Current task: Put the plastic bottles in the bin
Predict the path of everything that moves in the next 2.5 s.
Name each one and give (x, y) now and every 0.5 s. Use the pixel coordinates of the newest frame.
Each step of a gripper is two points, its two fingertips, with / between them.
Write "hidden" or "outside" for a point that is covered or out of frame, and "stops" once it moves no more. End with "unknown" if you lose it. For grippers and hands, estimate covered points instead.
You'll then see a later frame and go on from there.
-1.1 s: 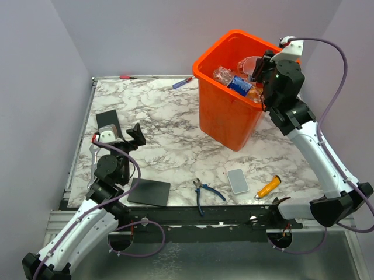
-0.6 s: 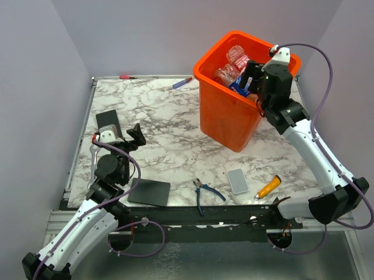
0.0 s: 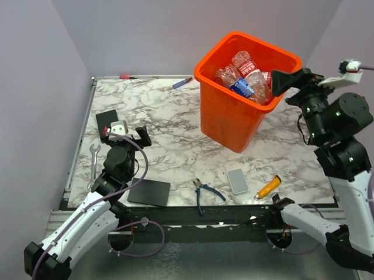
orange plastic bin: (242, 91) (242, 91) (239, 90) (225, 85) (212, 85) (212, 85)
clear bottle with red label: (252, 76) (252, 76) (249, 75) (234, 70) (220, 69) (220, 69)
clear bottle with blue label: (238, 85) (238, 85) (235, 83) (221, 79) (209, 79) (209, 79)
clear bottle with red label: (268, 79) (268, 79) (265, 78) (250, 72) (236, 70) (236, 70)
robot's left gripper: (122, 129)/(144, 125) (131, 129)/(153, 128) (131, 129)/(153, 127) (130, 128)/(152, 127) (119, 129)/(141, 123) (118, 132)/(137, 121)
robot's right gripper: (273, 70)/(297, 76) (271, 86)/(292, 98) (266, 83)/(281, 93) (248, 79)/(256, 83) (244, 78)/(263, 85) (269, 114)/(289, 127)

